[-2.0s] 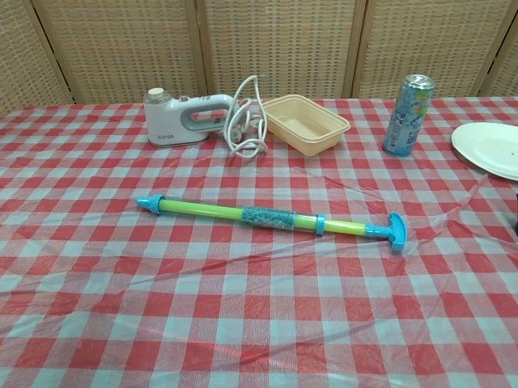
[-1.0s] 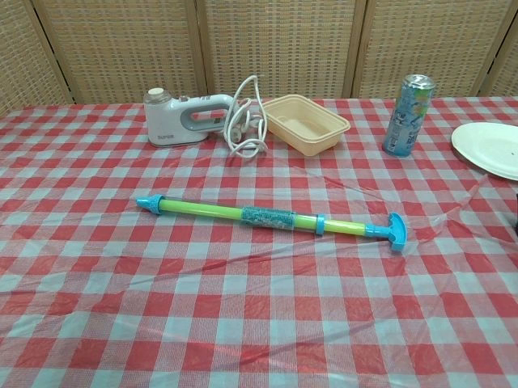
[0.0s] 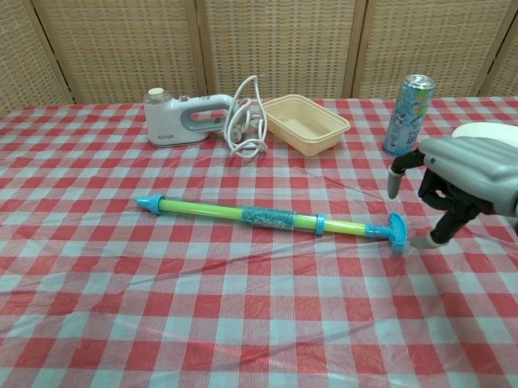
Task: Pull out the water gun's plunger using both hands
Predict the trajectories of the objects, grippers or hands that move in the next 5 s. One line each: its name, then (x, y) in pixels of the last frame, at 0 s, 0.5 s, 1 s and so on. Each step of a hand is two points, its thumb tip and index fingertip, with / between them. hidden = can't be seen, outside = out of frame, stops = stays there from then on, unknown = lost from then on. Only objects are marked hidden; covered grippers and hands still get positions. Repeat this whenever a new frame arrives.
green and blue water gun: (274, 218) (274, 218) (273, 218) (269, 216) (257, 207) (238, 176) (226, 147) (217, 141) (220, 136) stops
left robot hand: outside outside outside outside outside outside (0, 77)/(14, 25) (29, 109)/(58, 67) (72, 121)/(99, 90) (85, 125)/(107, 100) (95, 131)/(113, 108)
right robot hand: (412, 242)/(393, 196) (381, 241)/(368, 206) (366, 237)/(360, 211) (363, 239)/(361, 220) (355, 234)/(355, 214) (348, 203)/(348, 183) (338, 170)/(337, 151) (328, 163)/(325, 143) (330, 159)/(328, 140) (327, 162)/(326, 143) (329, 165)/(329, 145)

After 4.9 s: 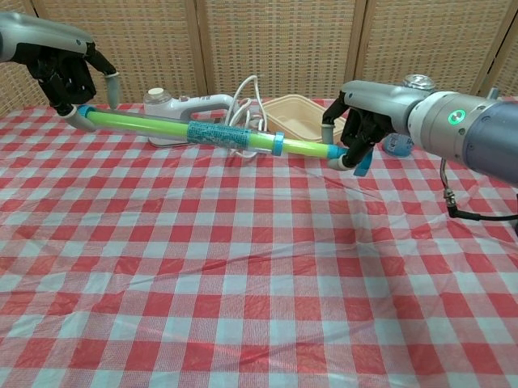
green and blue water gun: (216, 135) (219, 141) (227, 140) (228, 144) (229, 146) (230, 144) (238, 141) (271, 133) (298, 142) (304, 170) (299, 186)
left robot hand: (94, 129)/(113, 107) (100, 137)/(109, 114) (101, 135)/(106, 116) (80, 152)/(85, 132) (53, 165)/(58, 145) (39, 167)/(43, 147) (34, 168)/(39, 148) (31, 161)/(30, 146) (32, 159)/(28, 147) (34, 160)/(46, 145) (18, 157)/(50, 105)
right robot hand: (329, 164)/(328, 144) (332, 167)/(332, 148) (339, 165)/(341, 145) (365, 157)/(364, 139) (391, 151)/(388, 134) (412, 145)/(410, 127) (435, 140)/(434, 122) (449, 143)/(450, 125) (458, 153)/(459, 135) (467, 175)/(459, 150) (486, 192)/(462, 131)

